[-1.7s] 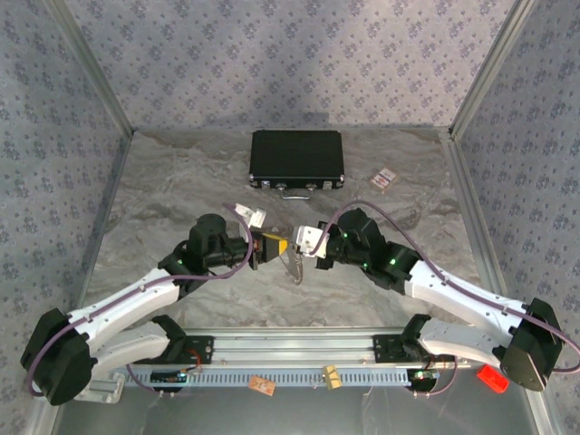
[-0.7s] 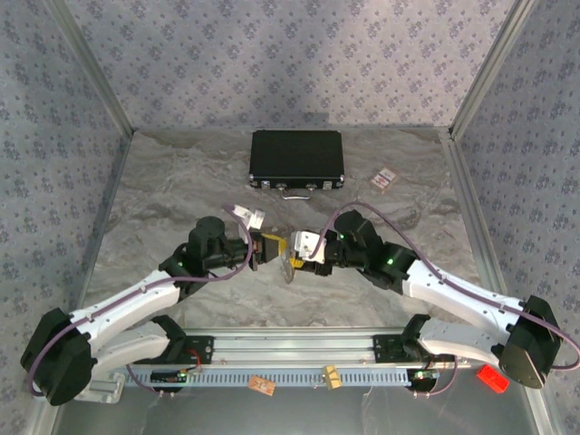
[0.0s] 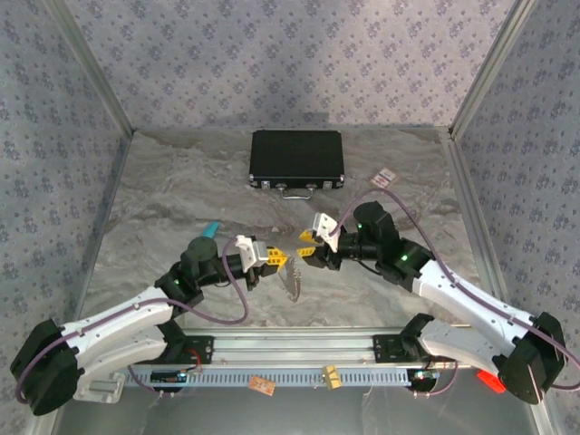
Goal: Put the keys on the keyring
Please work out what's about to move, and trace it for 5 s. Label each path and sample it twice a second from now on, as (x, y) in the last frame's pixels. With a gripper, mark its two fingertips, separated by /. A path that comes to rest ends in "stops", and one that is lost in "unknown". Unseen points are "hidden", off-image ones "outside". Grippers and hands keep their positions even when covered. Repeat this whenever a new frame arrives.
robot's right gripper: (297, 251)/(300, 239) (294, 256)/(296, 246) (294, 263)/(295, 254) (291, 261)/(292, 258) (294, 255)/(294, 254) (294, 257)/(294, 256) (292, 256)/(292, 256) (304, 257)/(307, 243) (295, 256)/(297, 247) (294, 257)/(294, 256) (296, 259)/(296, 254)

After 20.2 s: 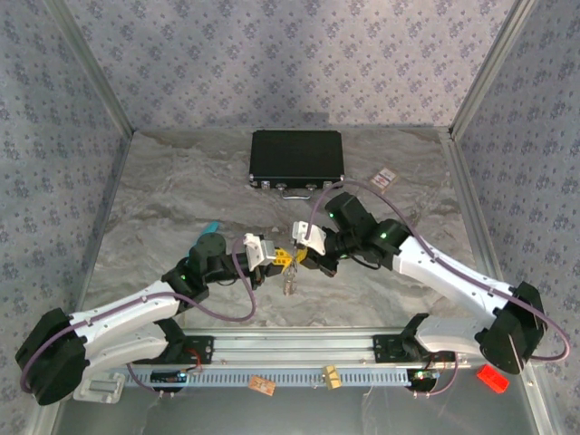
robot's right gripper: (298, 260)/(298, 260) (299, 263)/(301, 255) (293, 260)/(294, 254) (293, 260)/(293, 260) (295, 261)/(295, 261) (299, 264)/(300, 254) (297, 263)/(299, 253) (307, 263)/(310, 250) (299, 273)/(301, 259) (291, 273)/(294, 259) (290, 268)/(292, 258)

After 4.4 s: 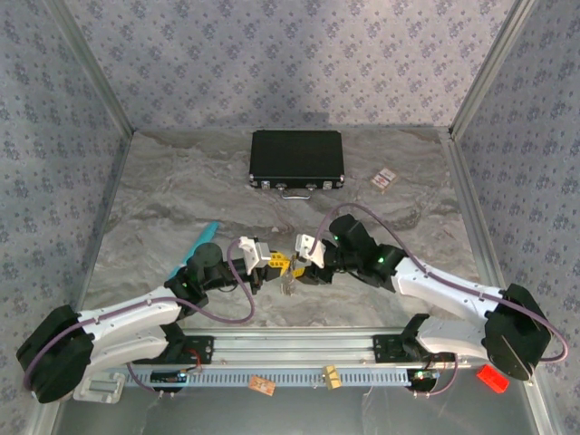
metal keyring plate with small rings: (289, 270) (289, 270) (289, 269) (289, 269) (282, 266) (275, 263) (268, 259) (250, 252) (278, 259) (285, 261) (285, 261)
black-headed key: (294, 261) (295, 259) (297, 258) (298, 256) (289, 252) (279, 248) (269, 244) (274, 250) (313, 262) (326, 265) (326, 265)
robot's left gripper: (289, 261)/(289, 262) (289, 260)/(289, 260) (287, 258)/(287, 258) (287, 257)/(287, 257) (287, 256)/(287, 256) (281, 246)/(289, 262) (202, 220)/(235, 229) (169, 232)/(201, 226) (176, 233)/(209, 228) (187, 229)/(219, 225) (193, 218)/(227, 219)
robot's right gripper: (293, 273)/(295, 259) (289, 270)/(292, 258) (294, 260)/(294, 260) (296, 253)/(296, 253) (299, 251)/(299, 251) (299, 244)/(300, 243) (272, 240)/(272, 239) (274, 246)/(274, 245) (324, 261)/(324, 260) (340, 257)/(343, 246) (388, 216)/(407, 214)

